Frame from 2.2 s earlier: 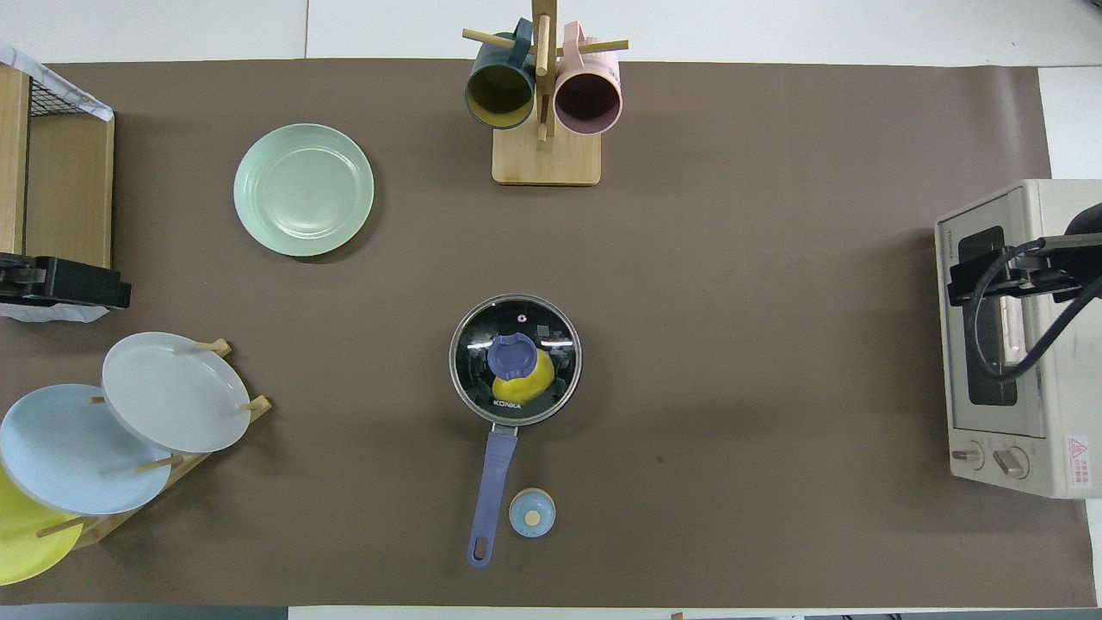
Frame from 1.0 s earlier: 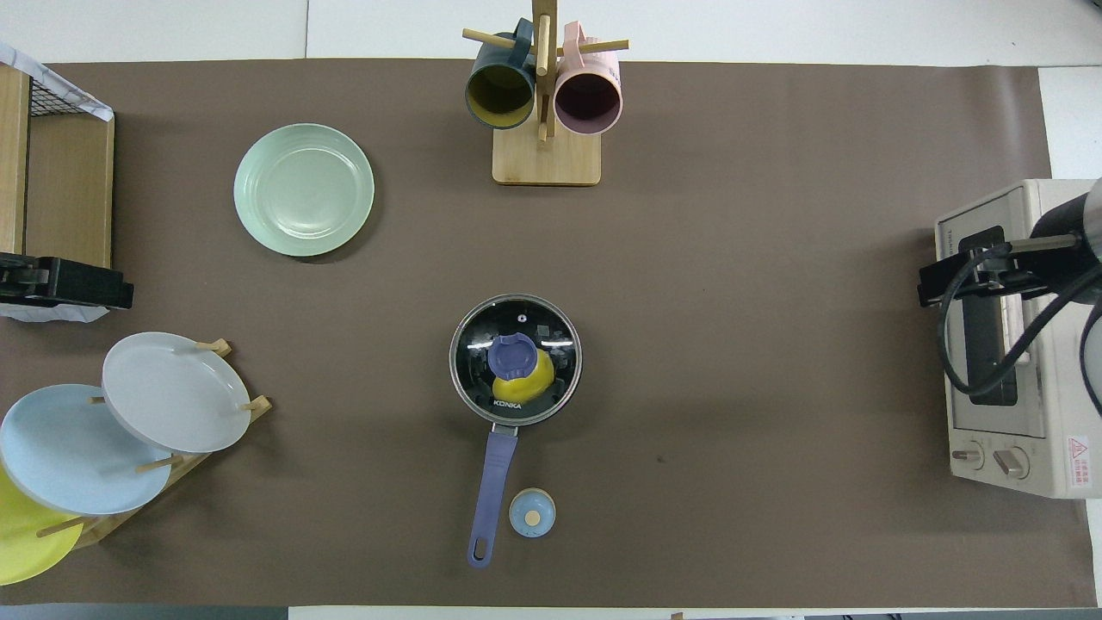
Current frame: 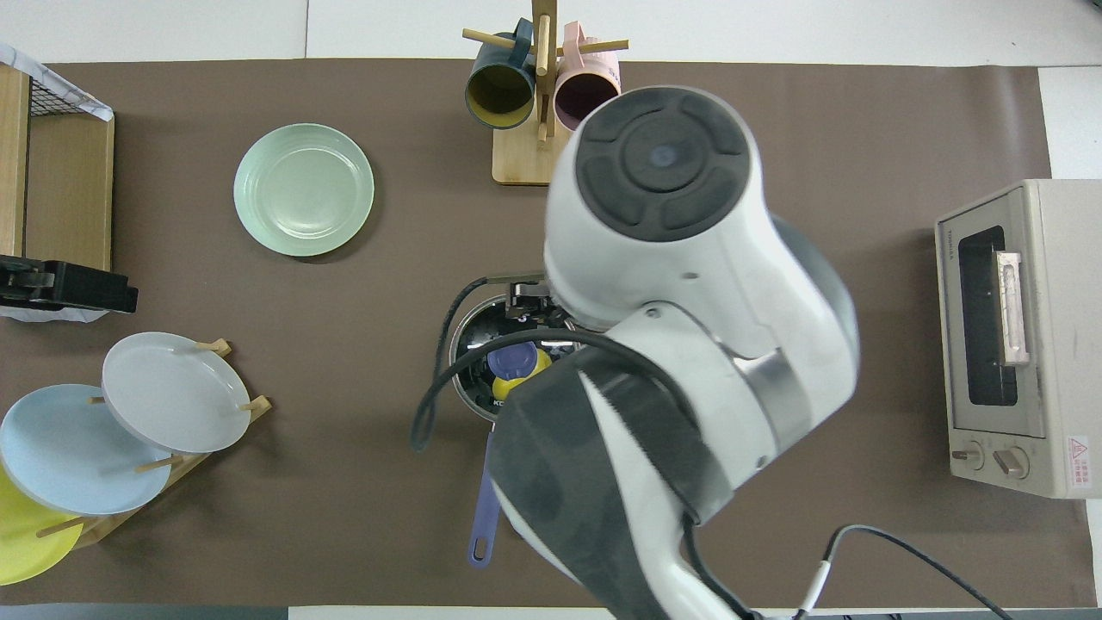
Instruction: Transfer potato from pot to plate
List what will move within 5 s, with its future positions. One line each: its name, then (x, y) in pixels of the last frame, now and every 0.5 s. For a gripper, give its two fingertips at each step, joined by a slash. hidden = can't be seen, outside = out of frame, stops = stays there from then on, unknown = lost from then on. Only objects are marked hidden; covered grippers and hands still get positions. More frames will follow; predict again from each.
glass pot lid with blue knob: (515, 358) (515, 358) (515, 358) (515, 358) (515, 358) (515, 358) (515, 358) (541, 334) (642, 275) (769, 245) (797, 263)
robot's left gripper: (124, 297)/(22, 293) (125, 303)/(23, 298) (125, 303)/(22, 298) (124, 303)/(22, 298) (139, 305)/(37, 298) (147, 305)/(46, 297) (142, 303)/(41, 296) (143, 302)/(42, 295) (234, 290)/(138, 286) (430, 309)/(345, 311) (544, 364)/(472, 368)
robot's right gripper: (637, 309)/(549, 311) (549, 321)/(468, 325) (542, 323)/(467, 327) (550, 339)/(479, 344) (543, 359)/(475, 370) (546, 355)/(479, 366) (538, 352)/(491, 360) (544, 345)/(496, 352) (668, 253)/(618, 264) (805, 232)/(759, 243) (845, 250)/(802, 262)

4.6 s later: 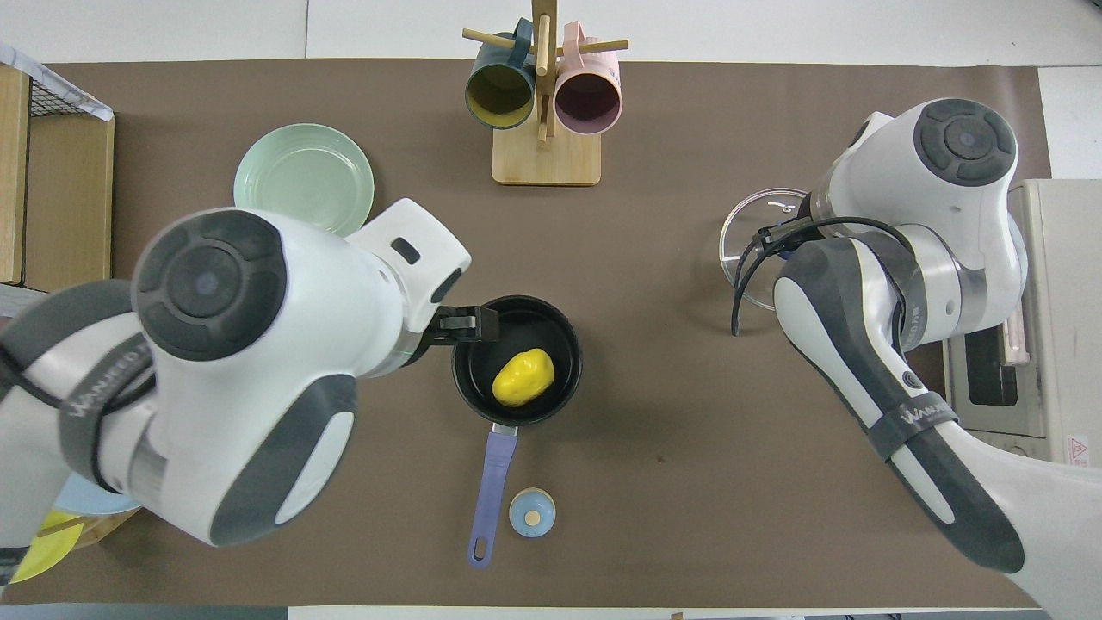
glass pot lid with blue knob: (782, 250) (802, 267) (811, 278) stops
yellow potato: (523, 375) (523, 375) hidden hidden hidden hidden hidden hidden hidden (500, 342) (414, 277)
robot's left gripper: (473, 326)/(390, 329) (544, 372)/(474, 376) (542, 375)/(475, 382) (553, 382)/(489, 389) (559, 391)/(496, 399) (561, 385)/(500, 398) (554, 373)/(494, 390) (551, 373)/(500, 388) (544, 366)/(493, 382) (526, 339)/(473, 356) (473, 282)/(413, 300)
robot's right gripper: (814, 236)/(769, 248) (844, 255)/(801, 266) (843, 268)/(798, 280) (896, 241)/(827, 258) (995, 248)/(904, 261) (1004, 268)/(911, 279) (1020, 277)/(925, 285) (1019, 275)/(925, 283) (1035, 275)/(941, 278) (1045, 278)/(954, 276) (1042, 277)/(951, 276)

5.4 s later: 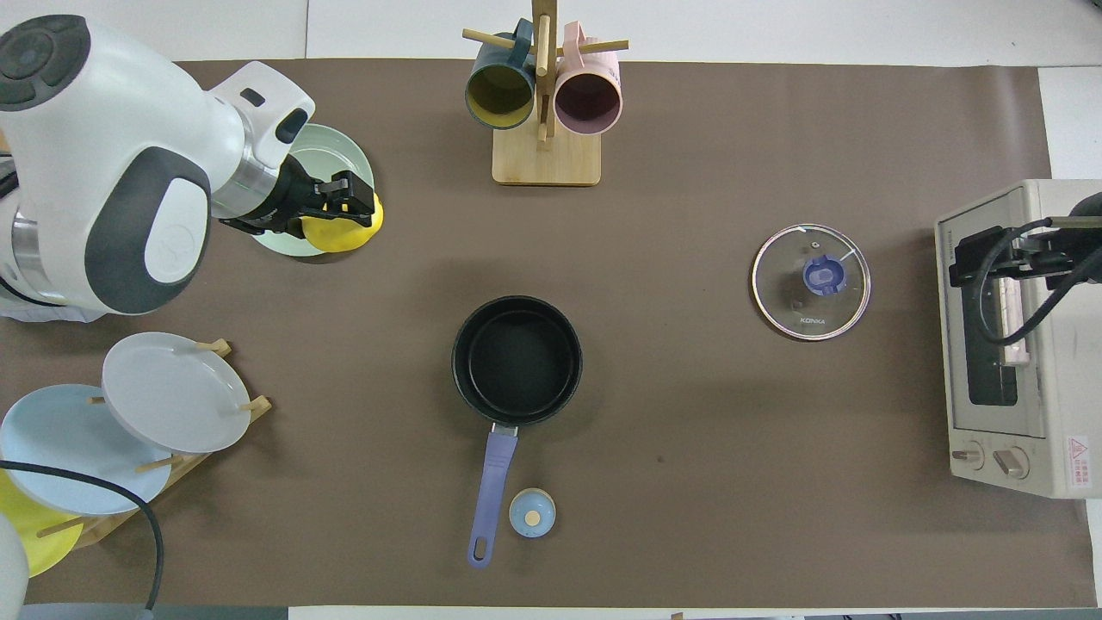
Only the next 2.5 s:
yellow potato: (341, 222) (309, 193) stops
robot's left gripper: (360, 215)/(303, 225) (321, 199)/(272, 186) (310, 211)/(268, 187) (289, 193)/(233, 164) (176, 172)/(94, 160) (110, 253)/(12, 254)

